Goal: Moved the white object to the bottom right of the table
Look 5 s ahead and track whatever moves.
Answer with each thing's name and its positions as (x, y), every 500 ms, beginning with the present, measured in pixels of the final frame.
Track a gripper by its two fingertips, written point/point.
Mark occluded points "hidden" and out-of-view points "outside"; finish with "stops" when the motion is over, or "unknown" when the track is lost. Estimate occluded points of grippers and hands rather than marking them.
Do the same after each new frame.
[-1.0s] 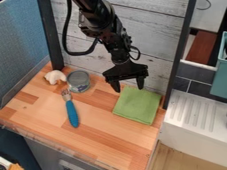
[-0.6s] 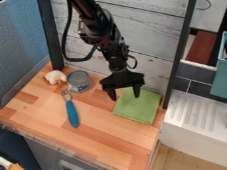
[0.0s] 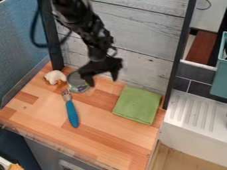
white plush toy: (55, 77) (55, 77) (55, 77) (55, 77) (55, 77) (55, 78) (62, 80) (80, 85) (98, 91) (114, 117) (119, 132)
black robot gripper: (92, 87)/(115, 81) (67, 75)/(89, 67) (57, 76)/(76, 69) (46, 78)/(64, 70) (46, 80)/(61, 72) (48, 83)/(60, 75) (56, 86)/(67, 79) (73, 91)/(85, 84) (90, 97)/(104, 89) (105, 120)/(120, 115) (109, 136)/(128, 131)

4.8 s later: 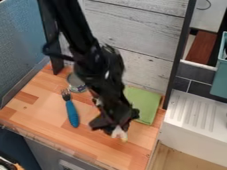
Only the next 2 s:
black robot gripper: (109, 135)/(125, 130) (109, 136)/(130, 132) (106, 137)/(131, 130) (107, 120)/(131, 110) (105, 102)/(128, 89)

